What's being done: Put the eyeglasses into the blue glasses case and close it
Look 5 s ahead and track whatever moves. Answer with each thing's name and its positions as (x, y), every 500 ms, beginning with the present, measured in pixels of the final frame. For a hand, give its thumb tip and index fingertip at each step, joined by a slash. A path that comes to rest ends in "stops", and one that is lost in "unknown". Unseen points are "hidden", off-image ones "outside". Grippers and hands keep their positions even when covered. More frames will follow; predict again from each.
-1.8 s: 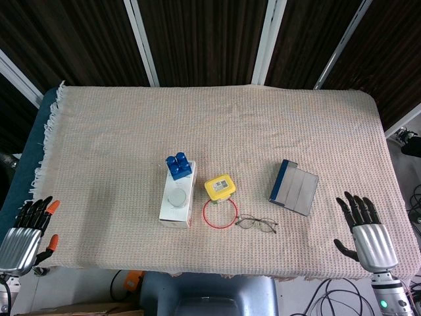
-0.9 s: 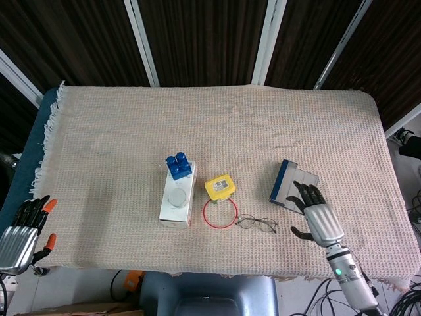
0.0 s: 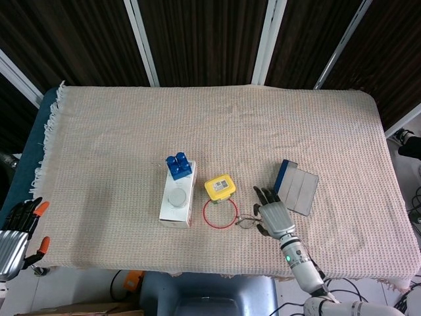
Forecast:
thin-framed eyeglasses: (257, 224) (257, 224) (257, 224) (258, 221) (289, 209) (319, 195) (312, 191) (300, 190) (294, 189) stops
right robot hand: (258, 226)/(256, 214) (257, 224)/(256, 218) (256, 223)/(256, 218) (257, 220)/(257, 216) (290, 208)/(287, 203) (319, 194)/(316, 188) (310, 190)/(307, 184) (296, 188)/(293, 183) (290, 187)/(286, 182) (296, 184)/(290, 173) (301, 182)/(292, 161)

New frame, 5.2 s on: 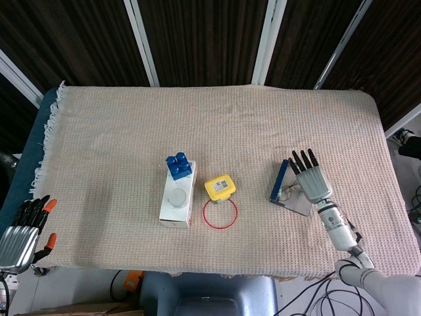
thin-framed eyeglasses: (293, 189) (289, 186) (285, 185) (284, 184) (284, 184) (284, 184) (284, 184) (283, 184) (277, 180) (269, 174) (261, 170)
blue glasses case: (294, 188) (294, 188) (294, 188) (294, 188) (294, 188) (294, 188) (294, 188) (293, 187) (288, 183) (278, 175) (270, 170)
right robot hand: (298, 182)/(289, 159) (290, 178)/(282, 155) (282, 174)/(273, 149) (288, 177)/(278, 153) (303, 188)/(298, 179) (312, 197)/(306, 188) (309, 199)/(303, 191) (308, 198)/(301, 190) (303, 194)/(297, 185) (293, 184)/(287, 175) (283, 179)/(276, 169)

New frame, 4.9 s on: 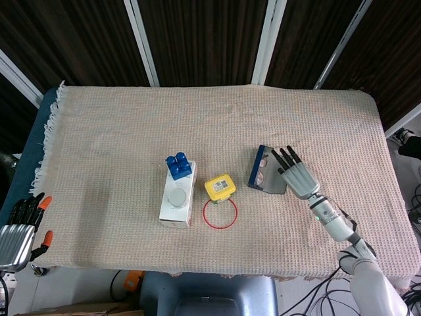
thin-framed eyeglasses: (261, 170) (260, 169) (259, 168) (263, 172) (270, 187) (270, 192) (268, 190) hidden hidden hidden hidden
blue glasses case: (271, 171) (266, 169) (267, 168) (271, 174) (278, 190) (272, 192) (270, 189) stops
right robot hand: (285, 180)/(278, 170) (274, 176)/(267, 166) (274, 178)/(268, 168) (277, 187)/(271, 178) (283, 206)/(275, 196) (277, 203)/(269, 192) (271, 198)/(264, 187) (271, 190)/(260, 171) (276, 190)/(264, 172) (276, 191)/(264, 174) (273, 190)/(264, 177)

